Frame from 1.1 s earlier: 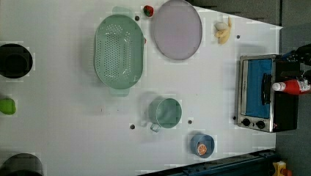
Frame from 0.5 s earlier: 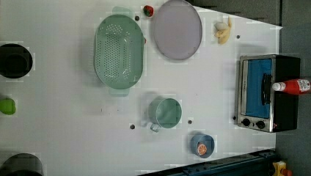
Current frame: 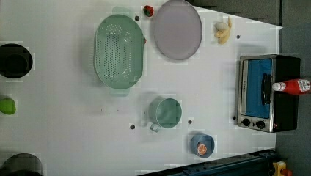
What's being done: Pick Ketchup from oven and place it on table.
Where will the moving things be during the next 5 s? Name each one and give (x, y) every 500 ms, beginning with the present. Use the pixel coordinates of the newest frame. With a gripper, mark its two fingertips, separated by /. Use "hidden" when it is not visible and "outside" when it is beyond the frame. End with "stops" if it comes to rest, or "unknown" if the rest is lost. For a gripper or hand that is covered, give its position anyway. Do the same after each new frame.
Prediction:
red ketchup bottle: (293, 87) (293, 87) (293, 87) (293, 89) (292, 91) (291, 91) (293, 84) (296, 75) (292, 69) (252, 80) (218, 100)
black robot gripper: outside outside outside outside (297, 80)/(300, 100) (296, 80)/(300, 99) (296, 71)/(303, 91) (298, 57)/(307, 80) (291, 48)/(305, 72) (245, 60)/(265, 77) (212, 83)/(230, 94)

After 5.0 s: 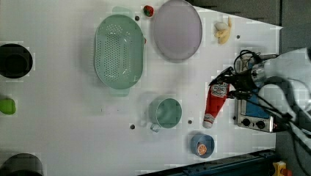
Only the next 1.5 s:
red ketchup bottle: (216, 102) (206, 103) (201, 100) (202, 99)
black robot gripper: (209, 85)/(227, 95) (202, 88)/(216, 99) (205, 83)/(218, 98) (215, 81)/(228, 96)

